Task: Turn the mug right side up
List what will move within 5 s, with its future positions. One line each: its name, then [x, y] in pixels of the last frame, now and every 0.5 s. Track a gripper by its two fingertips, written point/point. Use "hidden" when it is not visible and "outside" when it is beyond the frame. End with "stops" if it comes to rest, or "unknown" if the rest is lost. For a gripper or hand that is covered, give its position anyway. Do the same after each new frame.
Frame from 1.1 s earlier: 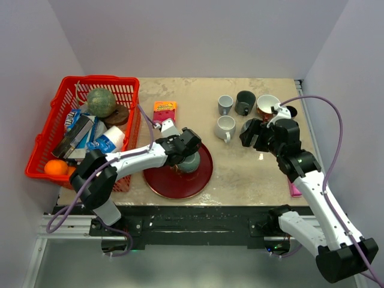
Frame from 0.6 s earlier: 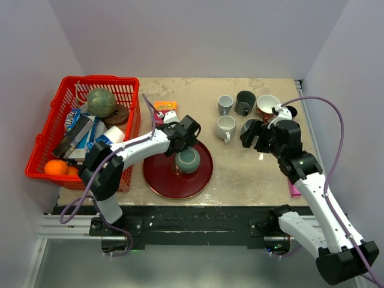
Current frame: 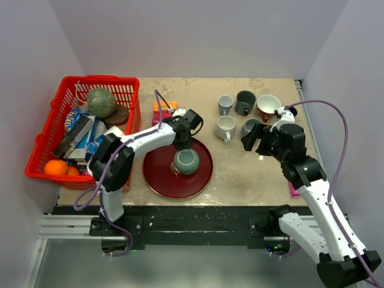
green glazed mug: [187, 161] [186, 165] [192, 172] [195, 174] [197, 176] [203, 180] [205, 186] [207, 189] [211, 182] [223, 153] [244, 148]
robot's left gripper: [182, 146]/[186, 146] [188, 149]/[192, 149] [197, 153]/[201, 155] [198, 159]/[201, 161] [199, 164]/[201, 166] [203, 166]/[205, 170] [204, 172]/[205, 176] [207, 174]/[207, 178] [202, 156]/[208, 172] [175, 148]/[192, 156] [169, 147]/[188, 154]
robot's right gripper: [242, 139]/[261, 141] [244, 141]/[262, 143] [237, 151]/[253, 152] [224, 162]/[235, 163] [221, 159]/[227, 156] [208, 168]/[210, 157] [207, 173]/[207, 163] [207, 173]/[207, 170] [209, 165]/[210, 163] [220, 136]/[223, 134] [235, 134]/[238, 132]

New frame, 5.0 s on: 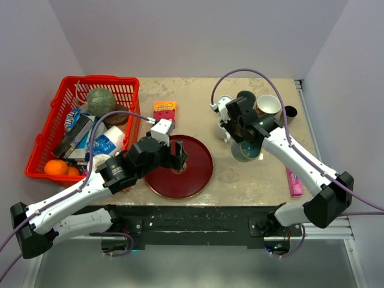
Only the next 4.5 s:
green glazed mug: [245, 148] [254, 156] [271, 158] [270, 150] [274, 147] [277, 144] stops
robot's left gripper: [169, 148]/[187, 155] [166, 153]/[184, 160] [164, 156]/[181, 163] [164, 157]/[181, 164] [163, 156]/[181, 163] [164, 158]/[181, 165] [163, 157]/[181, 165] [163, 157]/[180, 164] [163, 154]/[182, 160] [149, 160]/[169, 163]
robot's right gripper: [236, 134]/[238, 132] [240, 146]/[242, 143] [260, 152]/[261, 148] [258, 147]/[258, 143] [261, 140]/[261, 136] [266, 141]/[266, 137] [268, 142]/[268, 135] [264, 146]/[267, 126] [234, 124]/[252, 113] [269, 120]/[293, 126]

